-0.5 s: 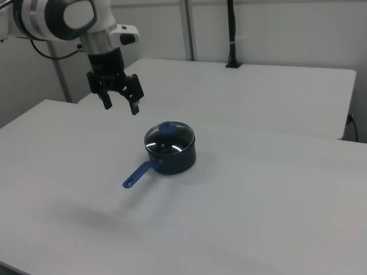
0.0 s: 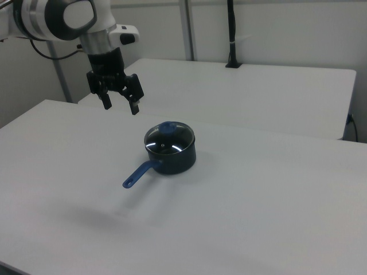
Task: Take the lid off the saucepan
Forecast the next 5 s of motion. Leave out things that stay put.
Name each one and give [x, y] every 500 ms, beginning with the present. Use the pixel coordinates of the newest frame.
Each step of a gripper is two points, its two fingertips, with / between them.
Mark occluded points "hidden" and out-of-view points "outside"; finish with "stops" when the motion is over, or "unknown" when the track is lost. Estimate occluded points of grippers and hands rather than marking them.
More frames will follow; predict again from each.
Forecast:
glass lid with blue knob: [170, 137] [170, 137] [170, 137] [170, 137] [170, 137] [170, 136] [170, 133] [170, 131] [178, 148] [190, 177] [202, 206]
gripper: [136, 113]/[111, 108] [135, 113]/[110, 108] [135, 113]/[110, 108] [141, 114]/[116, 109] [160, 118]/[140, 111] [168, 133]/[153, 123] [172, 134]/[157, 125] [171, 132]/[161, 126] [179, 126]/[167, 120] [204, 172]/[188, 167] [213, 210]/[196, 205]

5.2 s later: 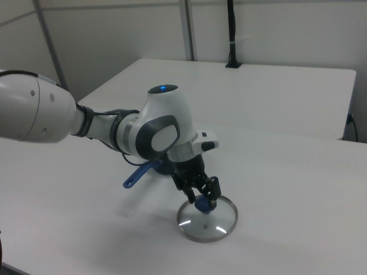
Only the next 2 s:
gripper: [214, 208]/[195, 203] [215, 171]/[190, 165] [150, 115]/[129, 106] [135, 114]/[112, 108] [137, 115]/[112, 109]

